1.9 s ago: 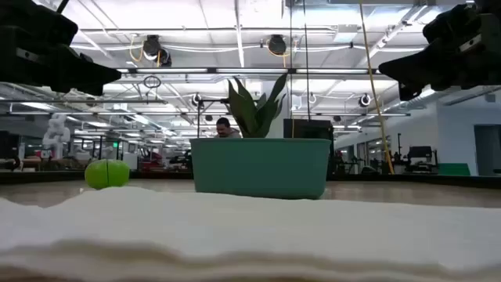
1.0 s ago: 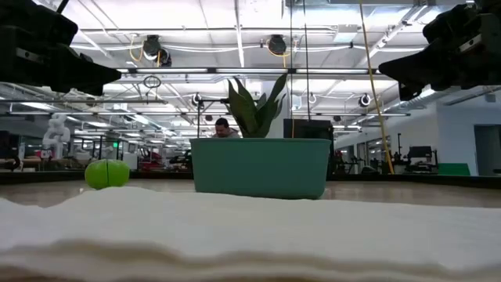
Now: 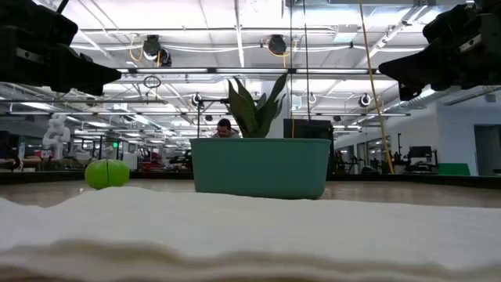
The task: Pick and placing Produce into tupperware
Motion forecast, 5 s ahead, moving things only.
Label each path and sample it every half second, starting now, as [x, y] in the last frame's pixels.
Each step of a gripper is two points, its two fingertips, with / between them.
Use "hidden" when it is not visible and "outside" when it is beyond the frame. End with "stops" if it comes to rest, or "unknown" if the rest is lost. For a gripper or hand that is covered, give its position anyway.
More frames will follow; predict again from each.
robot's left gripper: [120, 75]/[118, 74] [120, 75]/[118, 74] [120, 75]/[118, 74] [121, 70]/[119, 70] [121, 68]/[120, 67] [122, 56]/[121, 55] [126, 62]/[124, 60] [128, 65]/[127, 64] [128, 56]/[127, 55] [137, 42]/[136, 41] [149, 20]/[148, 18]

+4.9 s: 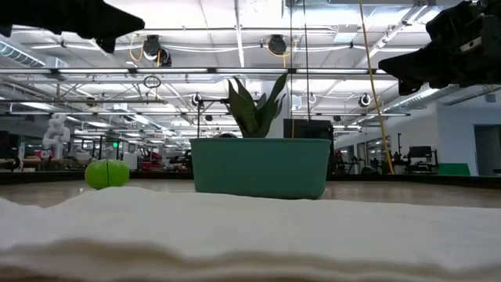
robot's left gripper: [146, 24]/[145, 23] [160, 15]/[160, 13] [162, 36]/[162, 34] [143, 61]/[143, 60] [132, 84]/[132, 83] [123, 83]/[123, 81] [124, 81]/[123, 80] [123, 82]/[123, 81] [126, 84]/[123, 73] [114, 115]/[106, 102] [115, 159]/[105, 155]

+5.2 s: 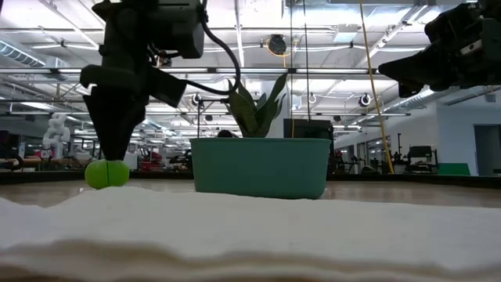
green apple: [107, 175] [107, 175] [107, 175] [106, 175] [106, 174] [114, 159] [137, 122] [163, 80] [170, 27] [153, 3] [141, 10]
robot's left gripper: [122, 162]/[114, 161] [128, 161]/[127, 163] [114, 162]/[114, 166] [102, 186]/[99, 192] [103, 187]/[98, 191] [110, 175]/[102, 177] [148, 134]/[137, 133] [173, 97]/[163, 91] [176, 45]/[169, 33] [165, 21]/[158, 6] [156, 26]/[148, 10]

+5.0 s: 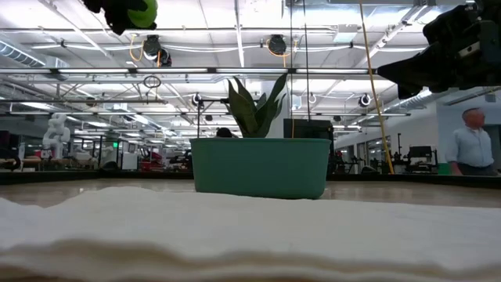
green apple: [141, 10] [140, 21] [141, 31] [143, 38] [178, 34] [214, 43] [228, 53] [237, 31] [255, 34] [254, 79] [250, 112]
robot's left gripper: [156, 26]/[148, 10] [159, 39]/[147, 22] [156, 43]/[141, 27] [159, 49]/[149, 32] [193, 44]/[189, 26] [229, 58]/[226, 40] [239, 73]/[235, 54] [249, 54]/[243, 31] [264, 53]/[262, 32] [260, 100]/[254, 83] [255, 129]/[244, 118]

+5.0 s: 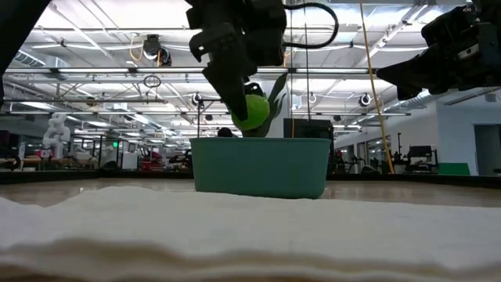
green apple: [250, 112] [254, 109] [253, 115] [253, 124] [248, 143] hidden hidden hidden hidden hidden hidden
robot's left gripper: [255, 129]/[244, 118] [261, 136]/[248, 126] [257, 145]/[244, 132] [255, 143]/[244, 126] [250, 161]/[238, 151] [245, 177]/[229, 175] [246, 177]/[230, 175] [246, 177]/[228, 176] [252, 175]/[233, 175] stops

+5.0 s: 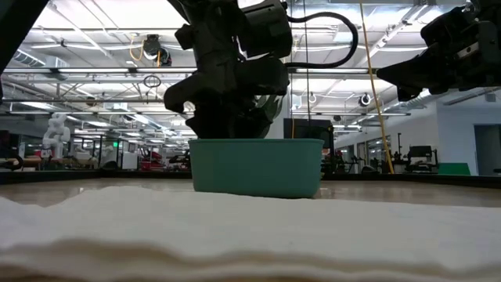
robot's left gripper: [255, 174]/[236, 174] [254, 186]/[235, 186] [253, 188]/[236, 188] [253, 188]/[234, 186] [255, 186]/[235, 184] [254, 168]/[235, 167] [256, 153]/[238, 151] [250, 153]/[243, 154] [235, 143]/[234, 143] [250, 58]/[250, 57] outside

